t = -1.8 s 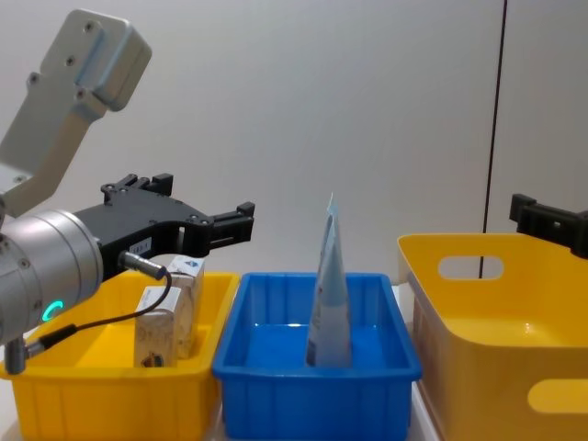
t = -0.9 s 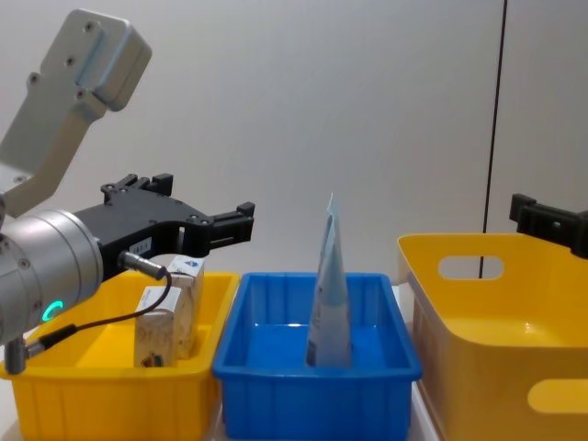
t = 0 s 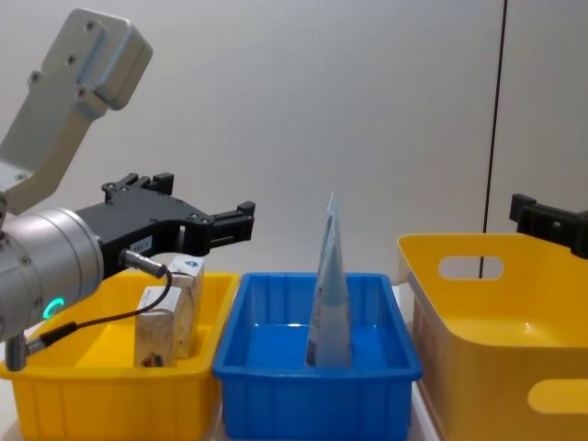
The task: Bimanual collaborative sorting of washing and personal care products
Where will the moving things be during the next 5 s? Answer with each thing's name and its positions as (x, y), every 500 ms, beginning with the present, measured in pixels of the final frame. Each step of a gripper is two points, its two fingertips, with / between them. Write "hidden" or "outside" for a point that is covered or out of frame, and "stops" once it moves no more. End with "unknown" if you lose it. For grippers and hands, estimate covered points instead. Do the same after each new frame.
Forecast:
left gripper: (250, 211)/(167, 182) (254, 232)/(179, 203) (241, 262)/(163, 235) (228, 292)/(147, 267) (213, 290)/(130, 265) (207, 294)/(120, 274) (206, 303)/(118, 287) (204, 316)/(117, 300) (207, 325)/(120, 308) (209, 330)/(122, 314) (196, 329)/(129, 317)

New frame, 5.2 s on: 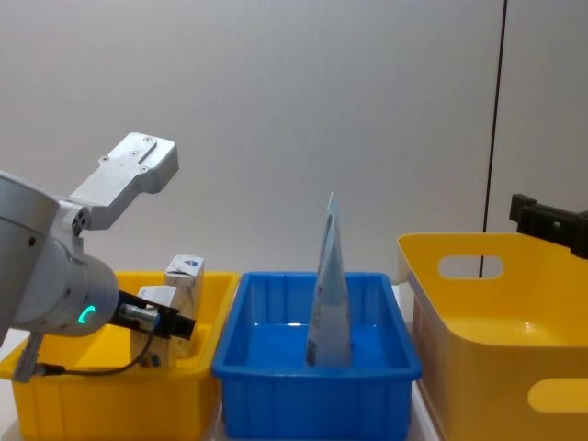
white patterned carton: (153, 338) (151, 336) (150, 334) (148, 319) (147, 287) (177, 221) (220, 164) (265, 118) (315, 98) (354, 103) (386, 118)
left gripper: (191, 329)/(131, 318) (179, 326)/(139, 318) (177, 324)/(139, 316) (173, 307)/(137, 298) (166, 270)/(133, 259) (192, 203)/(164, 191) (231, 147)/(202, 134) (273, 99)/(245, 89) (321, 77)/(293, 68) (359, 80)/(331, 71) (390, 95)/(362, 85)

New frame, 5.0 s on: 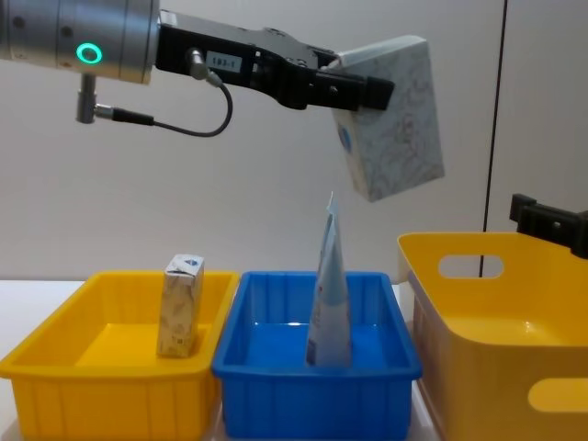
white patterned carton: (386, 118) (409, 129) (417, 134) stops
left gripper: (390, 95)/(362, 85) (412, 105)/(384, 93) (420, 109)/(392, 97) stops
right gripper: (514, 207)/(586, 195) (514, 207)/(586, 195) (511, 200)/(585, 187) (502, 182)/(578, 169) (494, 153)/(562, 139) (500, 130)/(547, 109) (513, 126)/(530, 96) (491, 142)/(495, 105) (469, 156)/(463, 113) (442, 162)/(442, 117) (414, 166)/(419, 122)

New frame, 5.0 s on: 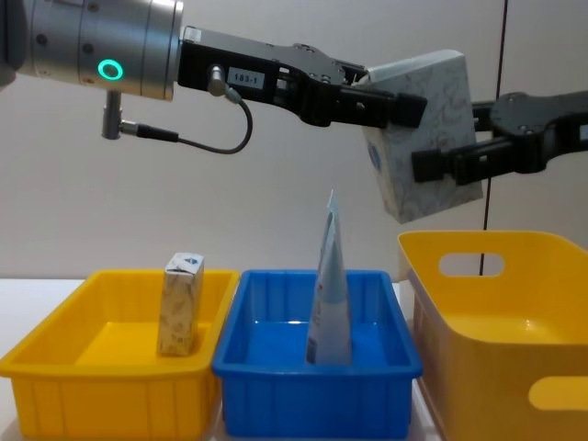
white patterned carton: (421, 135) (421, 136) (421, 138) (420, 137) (419, 134) (429, 130) (456, 130) (483, 135) (511, 158) (538, 182) (539, 246)
left gripper: (423, 111)/(395, 98) (423, 111)/(395, 98) (423, 111)/(395, 98) (425, 113)/(393, 96) (429, 118)/(385, 90) (422, 116)/(370, 83) (401, 104)/(350, 76) (384, 96)/(334, 72) (381, 101)/(332, 78) (379, 106)/(329, 84) (379, 108)/(329, 86)
right gripper: (414, 166)/(419, 122) (401, 164)/(410, 131) (399, 162)/(407, 141) (398, 161)/(406, 140) (396, 158)/(404, 137) (405, 154)/(414, 134) (431, 151)/(441, 133) (456, 154)/(469, 137) (482, 175)/(502, 160) (508, 195)/(534, 183) (511, 212)/(544, 200)

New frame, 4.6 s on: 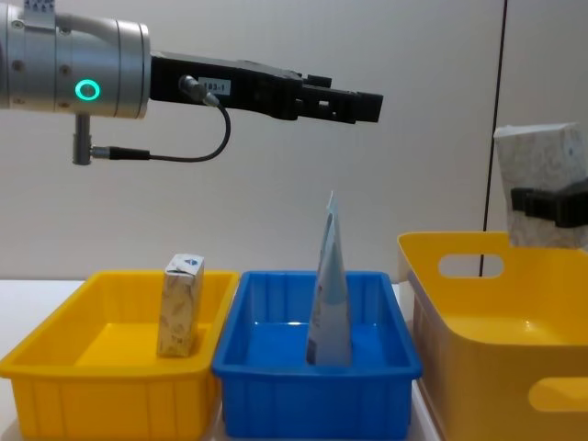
white patterned carton: (544, 186) (537, 260) (531, 334) (545, 346) (557, 353) (575, 371) (582, 386) stops
right gripper: (514, 199)/(540, 187) (510, 216)/(545, 203) (507, 232)/(550, 218) (499, 240)/(561, 220) (495, 243)/(565, 220) (495, 243)/(565, 220) (495, 243)/(565, 220) (494, 241)/(564, 218) (481, 233)/(549, 211) (444, 228)/(509, 205) (393, 240)/(458, 213)

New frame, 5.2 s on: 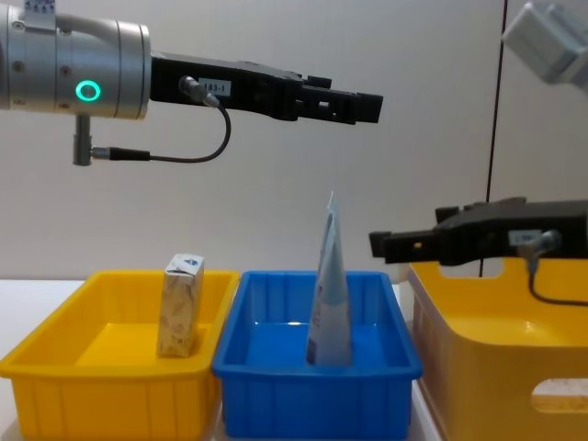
light blue squeeze tube: (329, 308) (329, 308) (329, 308) (329, 308) (329, 308) (329, 308) (329, 308) (329, 308) (331, 306) (334, 305) (344, 297)
left gripper: (379, 108)/(329, 86) (379, 108)/(329, 86) (379, 108)/(329, 86) (376, 108)/(326, 86) (371, 109)/(323, 87) (367, 110)/(319, 88) (363, 107)/(313, 85) (361, 106)/(311, 85) (363, 103)/(314, 82) (366, 101)/(317, 81) (375, 98)/(325, 79)
right gripper: (373, 244)/(438, 217) (340, 263)/(408, 235) (308, 282)/(377, 253) (292, 289)/(362, 259) (288, 290)/(359, 257) (283, 294)/(355, 263) (284, 296)/(357, 265) (296, 294)/(349, 271) (310, 291)/(340, 277) (314, 289)/(340, 277) (324, 280)/(350, 268)

